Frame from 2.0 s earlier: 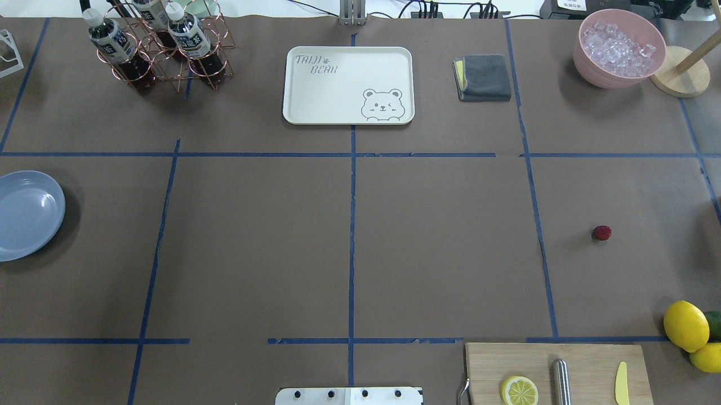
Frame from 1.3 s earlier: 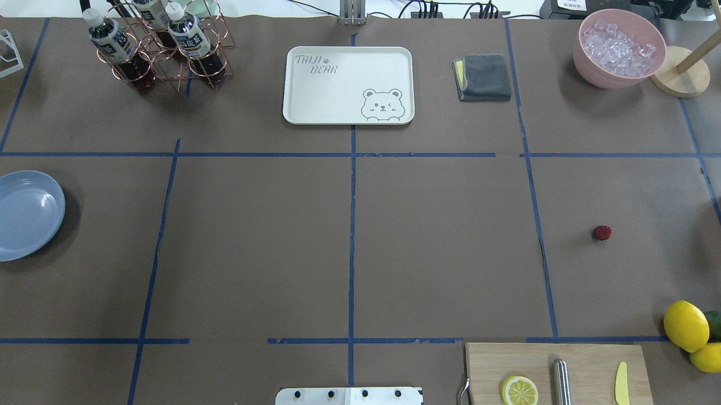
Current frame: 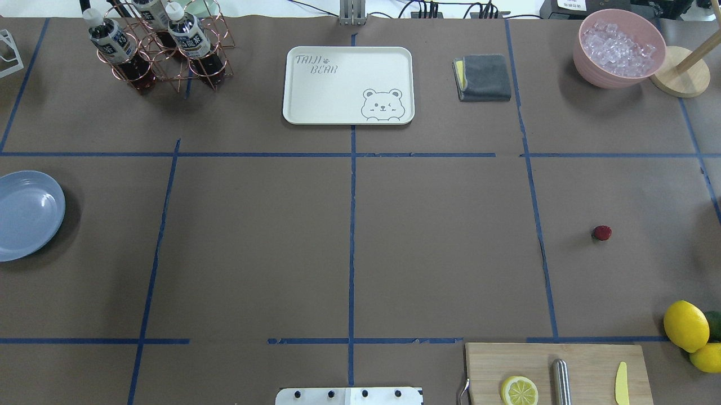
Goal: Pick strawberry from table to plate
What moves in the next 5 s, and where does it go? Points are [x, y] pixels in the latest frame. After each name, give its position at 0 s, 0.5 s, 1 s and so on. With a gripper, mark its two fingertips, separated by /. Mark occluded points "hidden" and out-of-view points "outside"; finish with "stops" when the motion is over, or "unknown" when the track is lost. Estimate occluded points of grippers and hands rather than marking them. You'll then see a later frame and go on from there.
blue plate: [16, 216] [16, 216] [16, 216] [16, 216] [16, 216] [18, 219] [29, 217] [80, 190] [153, 164] [231, 191] [308, 218]
robot's left gripper: outside outside outside outside outside outside outside [16, 183]/[18, 183] [129, 148]/[130, 148] [278, 187]/[280, 187] [306, 221]/[308, 221]

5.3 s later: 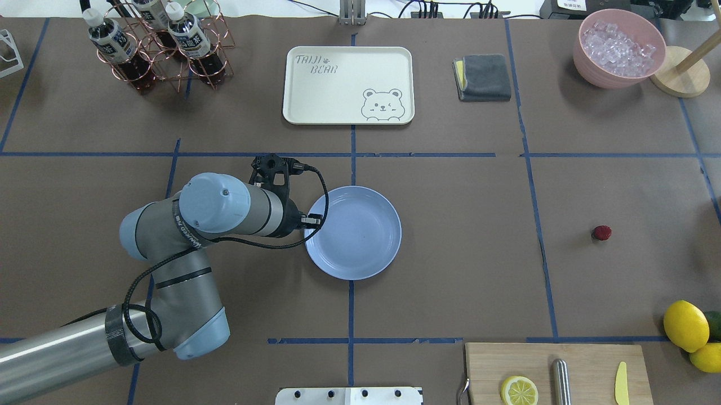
red strawberry: [602, 233] [602, 233] [602, 233] [602, 233] [602, 233] [602, 233] [602, 233] [602, 233] [602, 233] [568, 225] [535, 218]
robot's left gripper: [305, 224]/[307, 225] [295, 222]/[311, 223] [201, 154]/[239, 168] outside/[37, 89] outside outside stops
robot's right gripper: outside outside outside [719, 150]/outside [659, 145]/[701, 135] [609, 173]/[653, 166] [586, 210]/[627, 203] [586, 224]/[623, 217] [580, 232]/[616, 223] [582, 233]/[606, 228] [564, 225]/[577, 222]

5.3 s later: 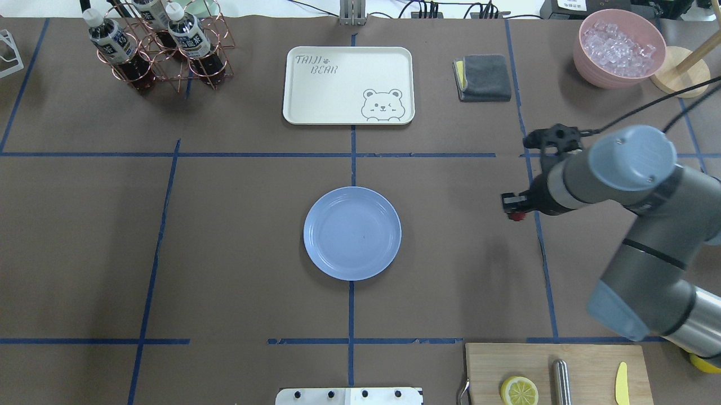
red strawberry: [516, 214] [438, 222] [360, 230] hidden hidden [356, 233] stops
robot's right gripper: [510, 212]/[524, 210] [409, 211]/[425, 211] [353, 225]/[368, 227] [343, 234]/[357, 235] [344, 231]/[358, 232] [333, 216]/[369, 218] [406, 156]/[450, 154] [579, 118]/[621, 107] outside outside outside

